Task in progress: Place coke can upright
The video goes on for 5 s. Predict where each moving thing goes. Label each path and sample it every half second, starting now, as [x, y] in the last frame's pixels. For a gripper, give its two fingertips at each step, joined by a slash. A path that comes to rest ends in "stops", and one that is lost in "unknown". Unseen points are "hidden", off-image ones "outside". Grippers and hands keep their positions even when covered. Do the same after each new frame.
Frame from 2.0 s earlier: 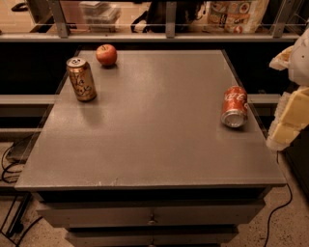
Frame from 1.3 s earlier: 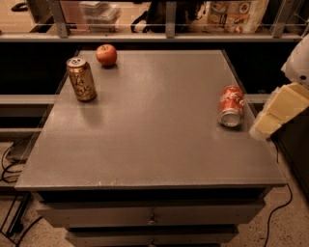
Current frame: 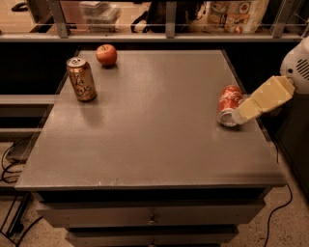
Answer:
red coke can: [230, 106] [234, 107] [234, 107] [233, 107] [234, 107] [233, 108] [230, 110] [229, 112] [228, 112] [228, 108] [227, 95]
robot gripper: [236, 117]/[285, 92] [225, 101]/[289, 87] [218, 96]/[281, 88] [209, 93]/[270, 87] [201, 95]/[258, 88] [198, 98]/[249, 92] [207, 102]/[242, 97] [213, 104]/[237, 100] [211, 103]/[235, 100] [211, 99]/[233, 95] [211, 88]/[228, 82]

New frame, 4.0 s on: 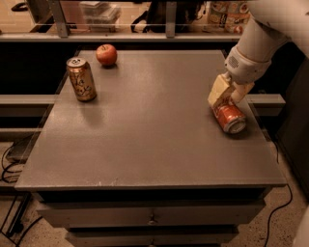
red coke can: [228, 112] [228, 108] [227, 95] [222, 81] [211, 76] [203, 77] [189, 81] [175, 85] [169, 89] [166, 93] [163, 97]
robot gripper: [211, 103]/[235, 100] [211, 99]/[233, 95] [211, 88]/[228, 82] [208, 76]/[221, 64] [199, 75]/[210, 55] [192, 77]/[199, 53] [180, 83]/[185, 55] [167, 89]/[171, 60] [162, 94]/[167, 64] [161, 98]/[167, 69] [159, 102]/[167, 74]

